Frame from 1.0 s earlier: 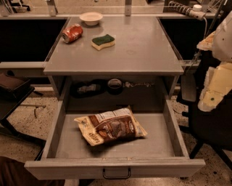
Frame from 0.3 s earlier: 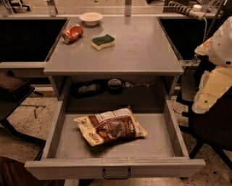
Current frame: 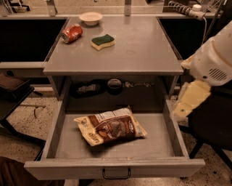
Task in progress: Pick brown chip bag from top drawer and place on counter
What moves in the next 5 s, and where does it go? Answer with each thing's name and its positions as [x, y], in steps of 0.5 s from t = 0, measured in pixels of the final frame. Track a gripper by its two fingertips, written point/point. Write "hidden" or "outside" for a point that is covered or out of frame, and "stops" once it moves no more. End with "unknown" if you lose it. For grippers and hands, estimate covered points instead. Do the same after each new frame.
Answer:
brown chip bag: [110, 126] [110, 126] [110, 126] [110, 126] [110, 126] [110, 126] [110, 126] [110, 125] [110, 125] [109, 119] [107, 102]
robot gripper: [175, 117]/[182, 64] [140, 132]/[152, 87] [123, 132]/[139, 90] [121, 131]/[137, 90] [118, 126]/[133, 90] [116, 130]/[130, 96] [116, 136]/[129, 103] [115, 137]/[127, 108] [115, 133]/[124, 111] [115, 122]/[121, 109] [114, 101]/[119, 89]

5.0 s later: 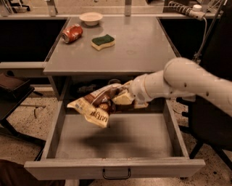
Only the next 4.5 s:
brown chip bag: [107, 102] [98, 73] [94, 63] [102, 48] [114, 39] [124, 41] [125, 41] [125, 41] [126, 41] [131, 43]
green and yellow sponge: [103, 42] [103, 42] [103, 42] hidden hidden [106, 40] [106, 39] stops
robot gripper: [114, 101]/[119, 89] [104, 69]/[110, 57] [100, 58]/[107, 47] [107, 44]/[112, 35] [116, 36]/[122, 29] [128, 41]/[133, 34] [128, 43]/[134, 35] [129, 43]/[135, 35] [129, 44]/[137, 34] [123, 48]/[147, 29]

